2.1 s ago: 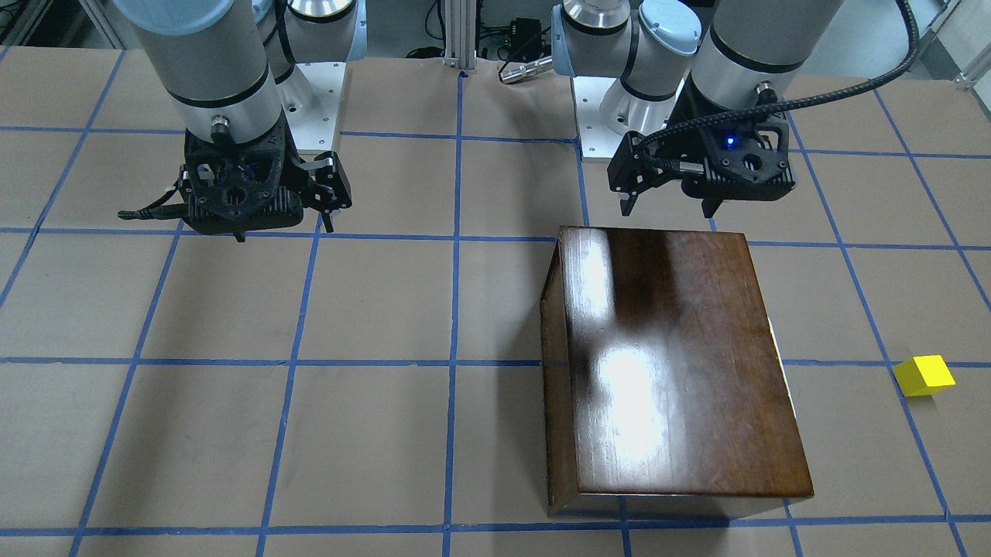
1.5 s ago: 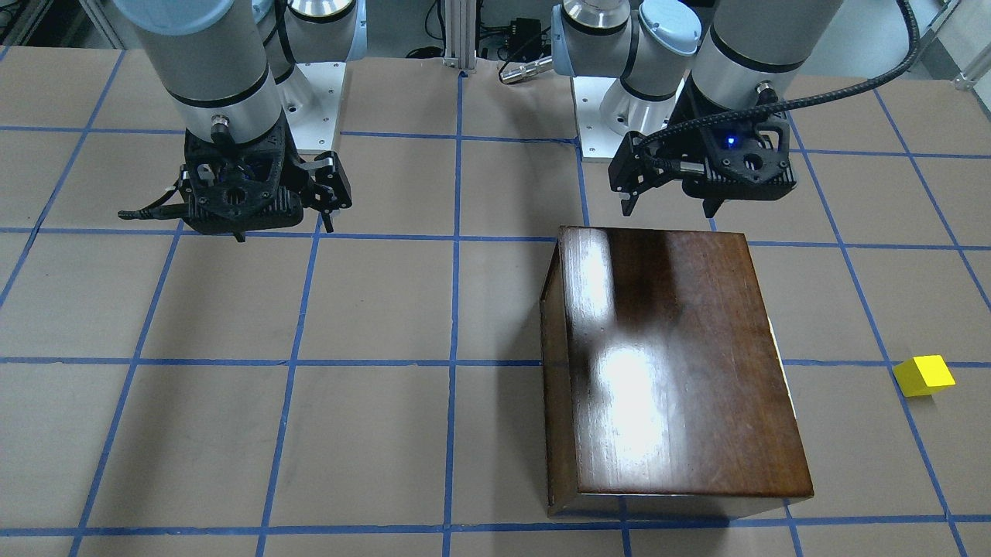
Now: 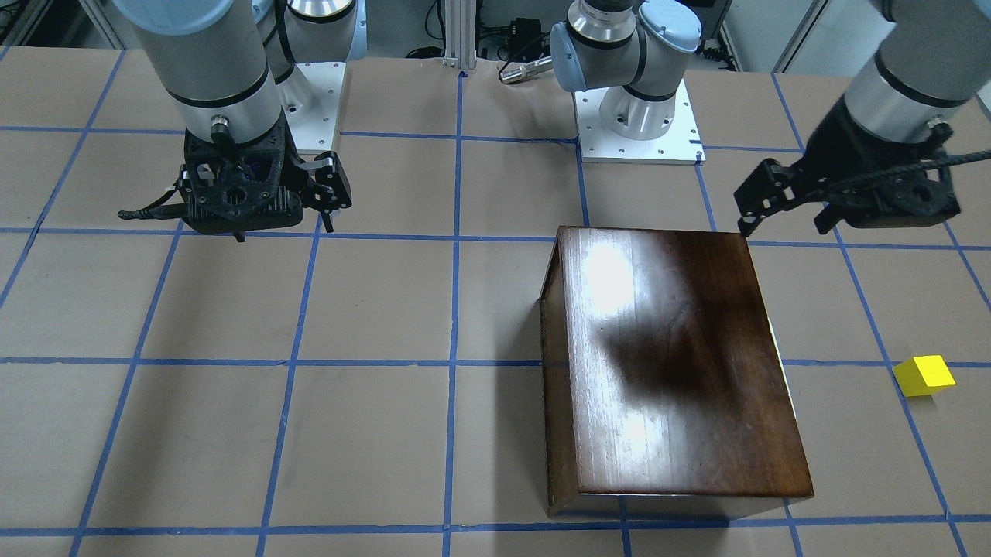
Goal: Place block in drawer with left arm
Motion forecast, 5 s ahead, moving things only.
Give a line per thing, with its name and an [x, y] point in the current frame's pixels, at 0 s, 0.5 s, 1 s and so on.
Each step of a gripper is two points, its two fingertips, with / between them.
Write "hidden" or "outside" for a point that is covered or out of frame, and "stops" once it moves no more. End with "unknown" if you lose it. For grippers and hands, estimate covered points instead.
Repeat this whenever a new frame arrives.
wooden drawer: [680, 371] [680, 371] [680, 371] [680, 371] [680, 371] [680, 371] [680, 371] [683, 371] [692, 371] [715, 371] [742, 371]
robot's left gripper: [813, 229]/[743, 231] [911, 241]/[853, 252] [913, 275]/[864, 284] [872, 324]/[829, 319] [839, 349]/[800, 341] [813, 371]/[772, 361] [799, 384]/[758, 373] [797, 389]/[757, 378] [808, 388]/[769, 378] [830, 381]/[793, 374] [854, 373]/[819, 369]

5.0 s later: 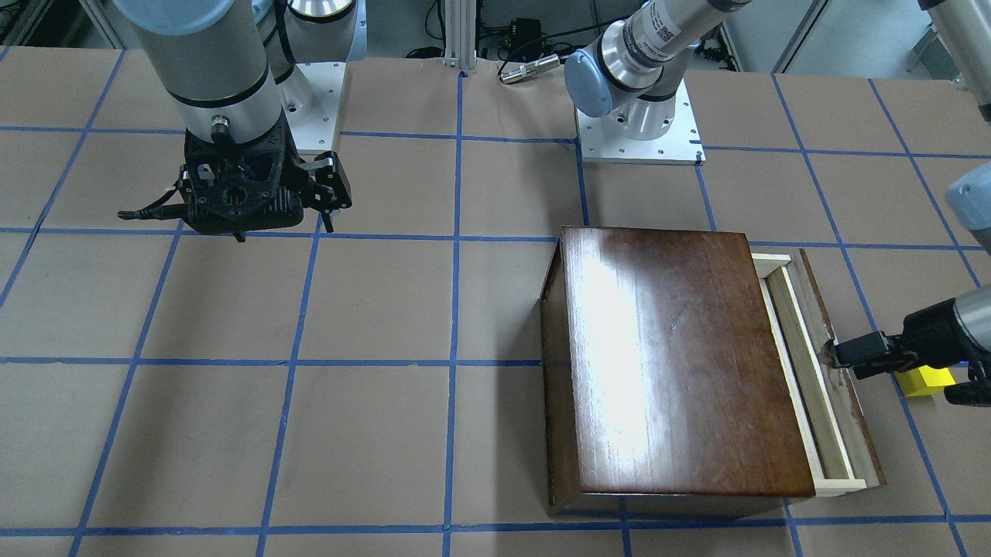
wooden drawer: [742, 371] [753, 371] [764, 371] [773, 371] stops
robot's left gripper: [852, 373]/[818, 369] [873, 368]/[840, 366] [883, 364]/[851, 362] [901, 353]/[866, 350] [928, 304]/[886, 300] [931, 230]/[882, 224] [898, 194]/[840, 190] [784, 197]/[716, 199] [723, 219]/[650, 220] [719, 230]/[644, 230] [728, 227]/[652, 225]

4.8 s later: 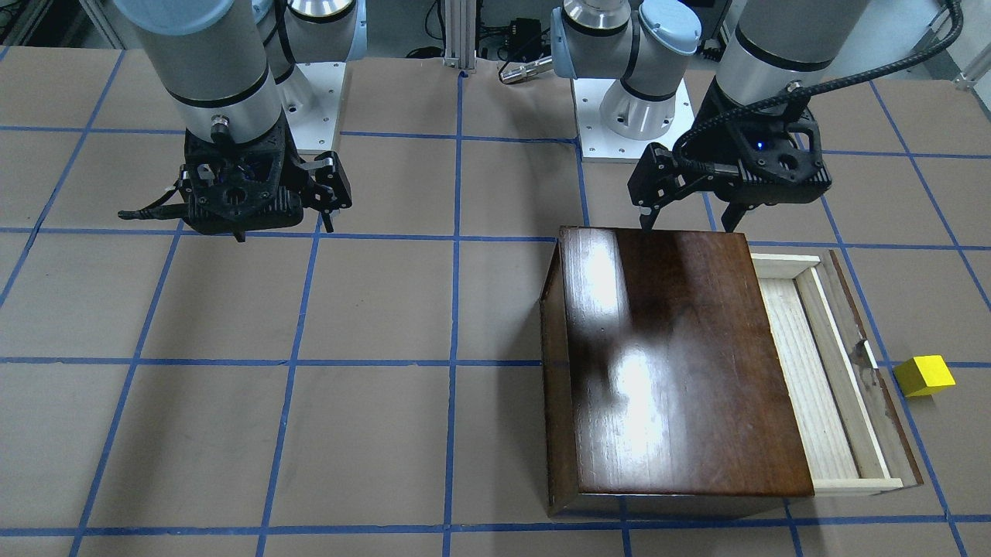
robot's left gripper: [721, 228]/[647, 227] [763, 224]/[686, 219] [859, 216]/[782, 200] [953, 215]/[883, 188] outside/[935, 225] outside/[951, 269] [989, 362]/[950, 310] [964, 387]/[930, 335] [951, 394]/[921, 343] [943, 396]/[915, 346] [935, 400]/[908, 350]

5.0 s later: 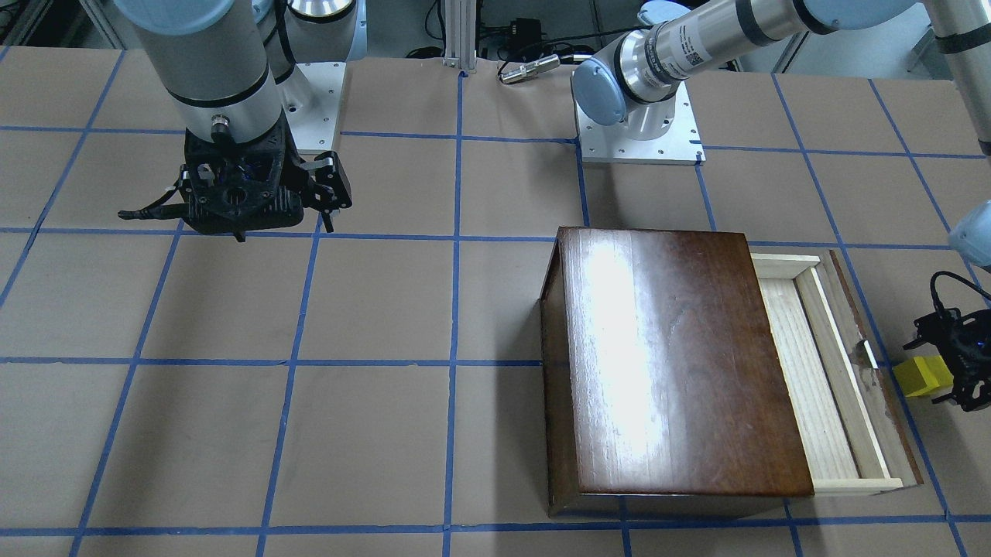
yellow block: [923, 374] [920, 376] [918, 374] [917, 373] [917, 373] [917, 373] [922, 371] [933, 350] [948, 319] [924, 313] [853, 339]
robot's left gripper: [935, 399]/[908, 350] [928, 401]/[902, 352] [924, 399]/[900, 354] [916, 392]/[901, 364] [916, 393]/[902, 364] [917, 392]/[902, 364] [918, 392]/[904, 364] [942, 377]/[926, 347] [970, 334]/[949, 302] [921, 342]/[900, 306] [837, 366]/[823, 329]

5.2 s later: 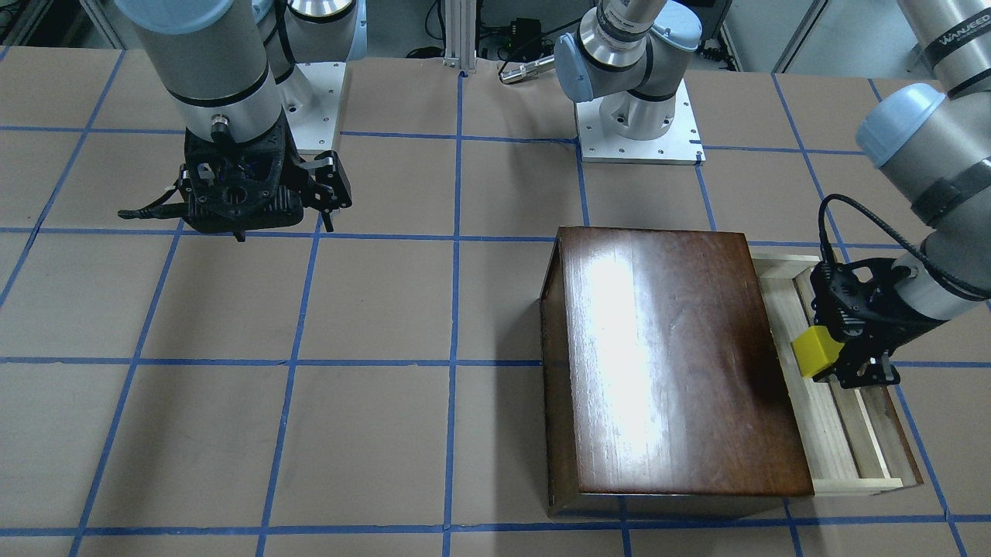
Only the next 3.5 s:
robot's left gripper: [819, 375]/[806, 340] [806, 382]/[794, 345] [826, 355]/[802, 293] [846, 259]/[807, 197] [805, 217]/[740, 172] [729, 216]/[653, 198] [719, 213]/[642, 207] [715, 211]/[638, 205]

